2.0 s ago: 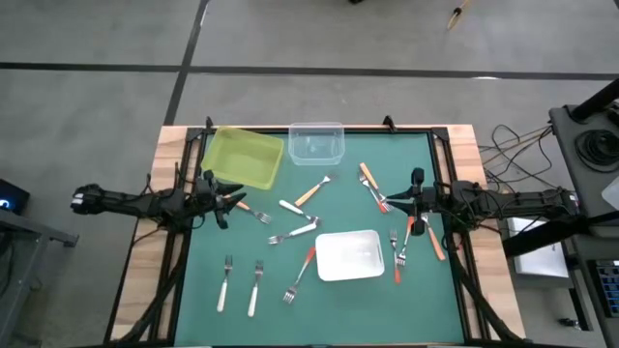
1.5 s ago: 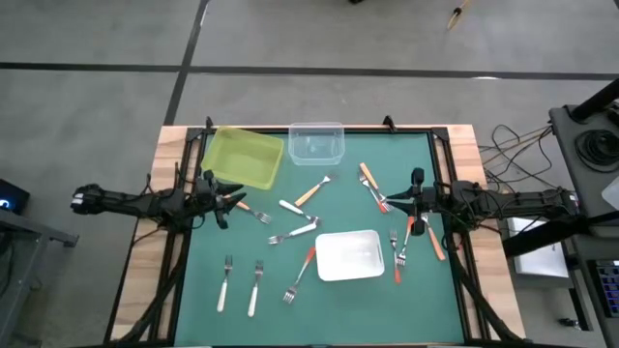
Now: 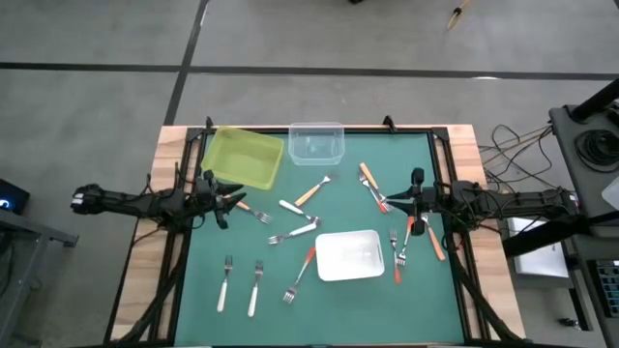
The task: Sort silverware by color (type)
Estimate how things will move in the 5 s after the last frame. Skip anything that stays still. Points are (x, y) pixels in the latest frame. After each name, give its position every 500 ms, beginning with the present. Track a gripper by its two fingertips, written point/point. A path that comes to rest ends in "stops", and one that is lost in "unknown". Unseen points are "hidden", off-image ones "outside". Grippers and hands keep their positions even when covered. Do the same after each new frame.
robot's left gripper: (244, 187)/(246, 193) (244, 187)/(246, 193) (240, 180)/(240, 184) (216, 152)/(219, 155) (223, 144)/(228, 150) (237, 139)/(244, 146) (246, 154)/(251, 161) stops
robot's right gripper: (383, 204)/(383, 202) (383, 204)/(383, 202) (382, 204)/(382, 202) (378, 185)/(379, 183) (380, 178)/(380, 176) (371, 174)/(372, 172) (379, 190)/(381, 190) (386, 210)/(388, 210) (371, 210)/(373, 210) (425, 222)/(428, 221) (430, 219)/(432, 219)

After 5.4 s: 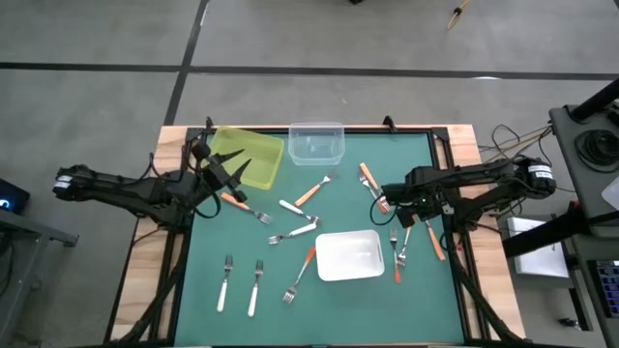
robot's left gripper: (245, 150)/(251, 157) (245, 150)/(251, 157) (245, 150)/(251, 157) (243, 149)/(249, 156) (229, 141)/(236, 147) stops
robot's right gripper: (431, 218)/(431, 218) (430, 216)/(430, 216) (429, 210)/(429, 210) (429, 213)/(430, 213) (418, 211)/(420, 210) (416, 207)/(418, 207) (416, 203)/(421, 203) (415, 206)/(427, 206) (415, 205)/(426, 205) (414, 205)/(421, 205) (413, 204)/(416, 204)

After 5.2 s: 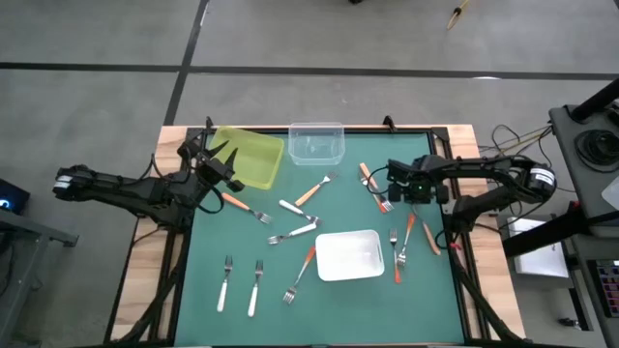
fork with light orange handle: (426, 230) (420, 224) (419, 221) (419, 220) (419, 220) (419, 220) (419, 220) (418, 218) (413, 208) (409, 198) (398, 179)
robot's right gripper: (411, 201)/(414, 201) (400, 189)/(403, 189) (394, 182)/(397, 182) (399, 197)/(404, 196) (412, 204)/(418, 202) (412, 207)/(422, 205) (408, 209)/(418, 207) (409, 209)/(413, 208) (411, 207)/(411, 207) (407, 190)/(407, 190) (397, 160)/(397, 160)

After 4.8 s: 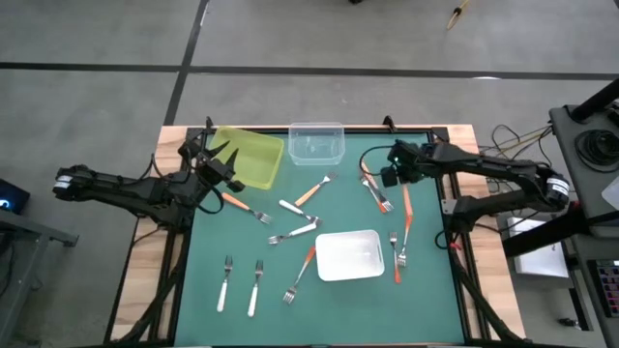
fork with light orange handle: (406, 192) (385, 159) (329, 133) (301, 133) (274, 132) (261, 132) (257, 133) (254, 135) (252, 140) (253, 150) (253, 153)
robot's left gripper: (230, 142)/(237, 148) (230, 141)/(237, 147) (228, 139)/(235, 145) (218, 135)/(226, 141) (214, 134)/(221, 140) stops
robot's right gripper: (400, 174)/(401, 174) (379, 142)/(379, 141) (324, 120)/(325, 119) (279, 118)/(279, 117) (260, 120)/(260, 120) (252, 127)/(252, 127) (252, 130)/(252, 129) (251, 131)/(251, 131) (250, 130)/(250, 129) (251, 140)/(251, 139) (249, 143)/(249, 143)

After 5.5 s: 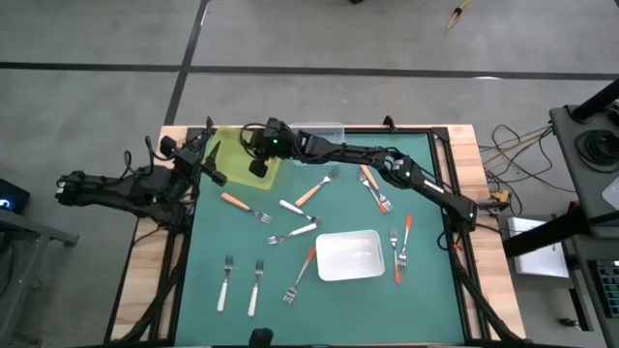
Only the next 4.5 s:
robot's left gripper: (212, 136)/(220, 141) (212, 136)/(220, 141) (212, 136)/(220, 141) (212, 136)/(220, 141) (212, 136)/(220, 141) (212, 136)/(220, 141) (212, 136)/(220, 141) (212, 136)/(220, 141) (221, 140)/(228, 145) (250, 149)/(252, 153)
robot's right gripper: (248, 144)/(249, 144) (249, 145)/(249, 144) (249, 145)/(249, 144) (249, 145)/(249, 144) (249, 145)/(249, 144) (247, 146)/(249, 141) (246, 146)/(249, 141) (245, 148)/(247, 142) (262, 149)/(264, 144) (300, 151)/(300, 151)

